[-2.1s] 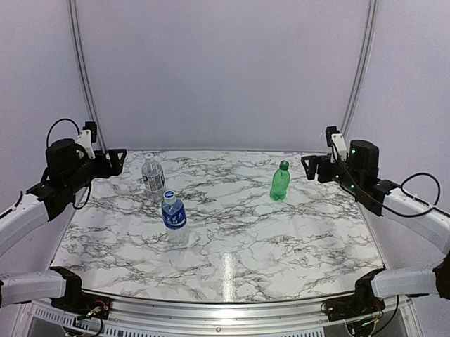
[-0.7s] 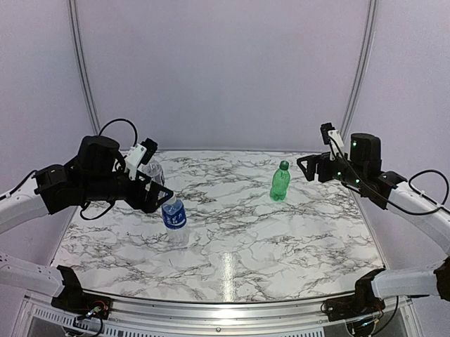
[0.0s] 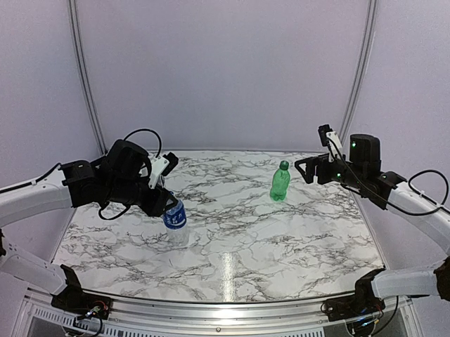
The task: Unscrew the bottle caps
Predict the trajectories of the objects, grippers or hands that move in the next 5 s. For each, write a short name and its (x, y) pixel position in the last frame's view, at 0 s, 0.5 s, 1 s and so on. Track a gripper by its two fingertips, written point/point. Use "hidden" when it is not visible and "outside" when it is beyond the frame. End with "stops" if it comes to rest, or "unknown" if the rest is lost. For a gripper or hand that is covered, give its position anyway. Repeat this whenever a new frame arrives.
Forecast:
clear bottle with blue label: (175, 220) (195, 214) (219, 209) (226, 209) (229, 208) (226, 218) (226, 218) (228, 209) (231, 197) (230, 207) (228, 222)
blue and white bottle cap: (169, 196) (182, 187) (200, 179) (206, 177) (208, 175) (209, 184) (209, 180) (210, 173) (212, 165) (211, 174) (211, 186)
robot's left gripper: (165, 195)/(176, 203) (180, 195)/(185, 200) (204, 182)/(208, 186) (210, 179)/(214, 182) (206, 180)/(216, 190) (209, 171)/(212, 187) (216, 177)/(216, 183) (213, 168)/(215, 172) (212, 161)/(219, 161) (203, 157)/(218, 166) (216, 173)/(216, 190)
robot's right gripper: (295, 164)/(317, 159) (269, 182)/(286, 167) (228, 225)/(238, 199) (220, 220)/(228, 200) (219, 221)/(221, 208) (221, 235)/(218, 223) (221, 234)/(217, 223) (218, 220)/(219, 209) (221, 205)/(227, 196) (221, 217)/(223, 207) (225, 237)/(220, 227)

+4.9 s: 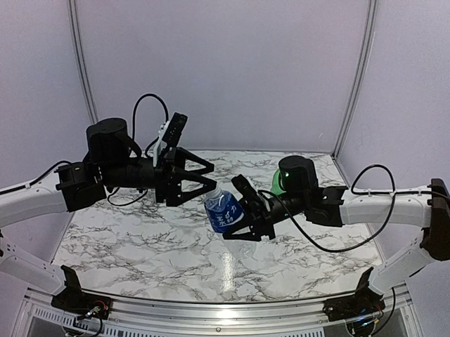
clear bottle with blue label: (228, 220) (228, 224) (228, 222) (228, 221) (228, 208) (230, 204) (230, 216) (231, 222) (231, 218) (231, 208) (231, 198)
blue and white bottle cap: (210, 185) (212, 187) (212, 185) (211, 183) (210, 173) (210, 171) (212, 180) (213, 185) (213, 182) (213, 173) (211, 165)
robot's left gripper: (212, 168)/(215, 185) (221, 179)/(219, 191) (220, 181)/(219, 193) (220, 181)/(220, 188) (214, 166)/(220, 168) (209, 162)/(225, 166) (206, 158)/(212, 175) (226, 177)/(226, 189) (226, 176)/(227, 183) (218, 161)/(224, 163) (211, 160)/(222, 159)
robot's right gripper: (224, 235)/(220, 224) (225, 239)/(219, 228) (225, 236)/(219, 227) (224, 235)/(219, 225) (220, 214)/(221, 204) (221, 213)/(223, 203) (226, 230)/(221, 220) (229, 237)/(222, 227) (228, 234)/(222, 225) (223, 213)/(223, 204) (222, 207)/(225, 197)

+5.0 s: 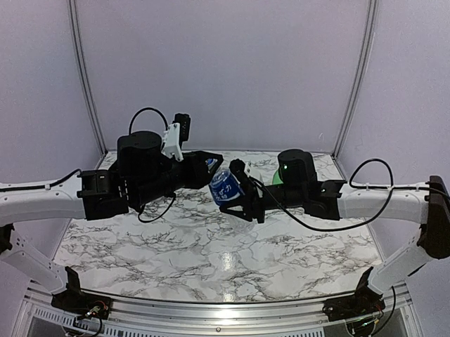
clear bottle with blue label: (231, 197) (230, 210) (231, 220) (231, 220) (228, 212) (226, 198) (228, 202) (229, 210) (229, 216) (229, 211) (229, 200)
blue and white bottle cap: (211, 164) (211, 178) (212, 182) (212, 184) (209, 176) (205, 165) (208, 167) (210, 175) (210, 180) (209, 175) (208, 165)
robot's left gripper: (211, 160)/(222, 159) (202, 150)/(212, 164) (226, 172)/(225, 189) (229, 178)/(229, 186) (222, 169)/(225, 175) (210, 158)/(218, 159) (195, 143)/(210, 149) (216, 155)/(218, 172) (223, 167)/(223, 179) (223, 175)/(223, 182) (213, 161)/(219, 163)
robot's right gripper: (222, 207)/(225, 197) (224, 225)/(221, 215) (229, 235)/(222, 225) (229, 235)/(222, 226) (223, 224)/(219, 215) (218, 208)/(219, 200) (221, 214)/(220, 206) (227, 229)/(221, 221) (227, 231)/(221, 222) (227, 230)/(221, 222) (221, 209)/(221, 201)

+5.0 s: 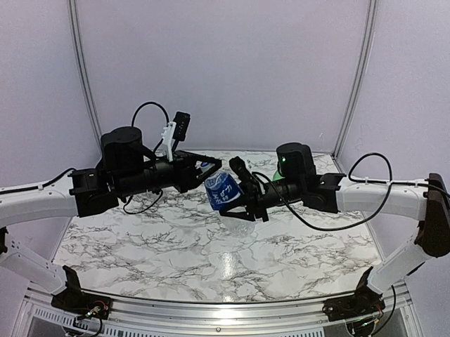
clear bottle with blue label: (229, 201) (233, 192) (231, 205) (231, 218) (231, 219) (230, 217) (229, 207) (229, 199) (230, 202) (230, 215) (231, 215)
blue and white bottle cap: (207, 166) (211, 158) (211, 170) (212, 180) (211, 183) (209, 182) (207, 172) (205, 165) (209, 167) (210, 179) (211, 178)
robot's left gripper: (214, 162)/(220, 164) (204, 159)/(220, 161) (197, 143)/(207, 157) (221, 162)/(221, 178) (225, 172)/(224, 181) (224, 177)/(224, 184) (217, 164)/(222, 167) (208, 159)/(218, 158) (200, 147)/(215, 150) (217, 161)/(218, 179) (225, 172)/(224, 184)
robot's right gripper: (221, 211)/(221, 203) (222, 203)/(224, 195) (225, 219)/(222, 210) (229, 233)/(222, 224) (229, 234)/(223, 225) (228, 233)/(222, 225) (222, 216)/(222, 208) (221, 208)/(223, 200) (223, 214)/(222, 205) (228, 231)/(222, 222) (230, 231)/(223, 223)

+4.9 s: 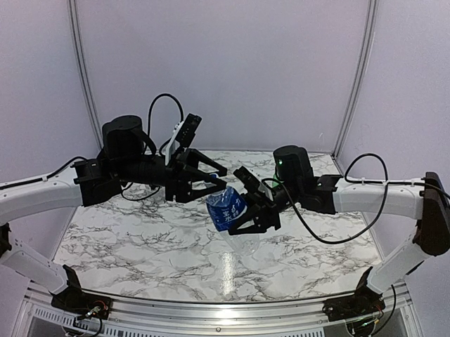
clear bottle with blue label: (231, 218) (229, 207) (226, 195) (226, 194) (227, 195) (229, 209) (230, 215) (230, 214) (229, 202) (227, 191) (238, 178)
blue and white bottle cap: (212, 180) (208, 171) (201, 162) (201, 161) (203, 162) (208, 173) (210, 177) (209, 176) (206, 166) (202, 157) (197, 153)
robot's left gripper: (225, 172)/(224, 185) (224, 173)/(224, 179) (207, 155)/(213, 155) (203, 154)/(210, 153) (200, 144)/(216, 144) (209, 148)/(213, 166) (224, 170)/(224, 182) (224, 167)/(223, 179) (220, 166)/(221, 172) (206, 150)/(213, 150) (200, 147)/(206, 145)
robot's right gripper: (229, 231)/(223, 223) (228, 230)/(223, 222) (218, 205)/(219, 197) (217, 201)/(220, 193) (217, 206)/(218, 198) (225, 222)/(221, 214) (228, 229)/(222, 221) (228, 229)/(222, 222) (224, 223)/(221, 216) (219, 198)/(222, 190) (231, 185)/(237, 179)

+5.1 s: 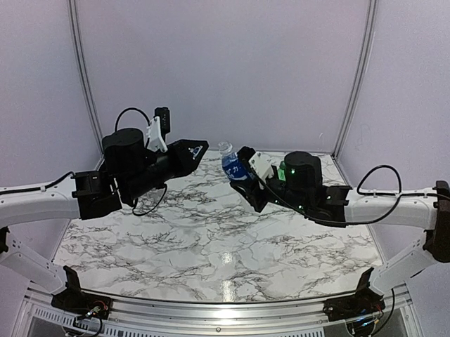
clear bottle with blue label: (241, 176) (256, 169) (253, 173) (251, 176) (251, 185) (246, 197) (239, 207) (234, 213) (226, 210) (213, 196) (207, 192)
blue and white bottle cap: (195, 152) (184, 201) (198, 230) (204, 241) stops
robot's left gripper: (199, 147)/(205, 145) (185, 196)/(192, 197) (197, 229)/(204, 232) (205, 235)/(211, 238) (199, 226)/(215, 234) (203, 180)/(219, 196) (219, 180)/(230, 195) (222, 186)/(227, 194) (217, 181)/(221, 187) (204, 168)/(211, 172) (205, 168)/(212, 172)
robot's right gripper: (232, 184)/(238, 176) (246, 177)/(253, 170) (243, 182)/(250, 174) (242, 184)/(249, 177) (243, 192)/(249, 185) (236, 213)/(239, 202) (228, 226)/(228, 214) (227, 229)/(227, 217) (227, 235)/(229, 209) (244, 194)/(264, 177) (268, 159)/(296, 151)

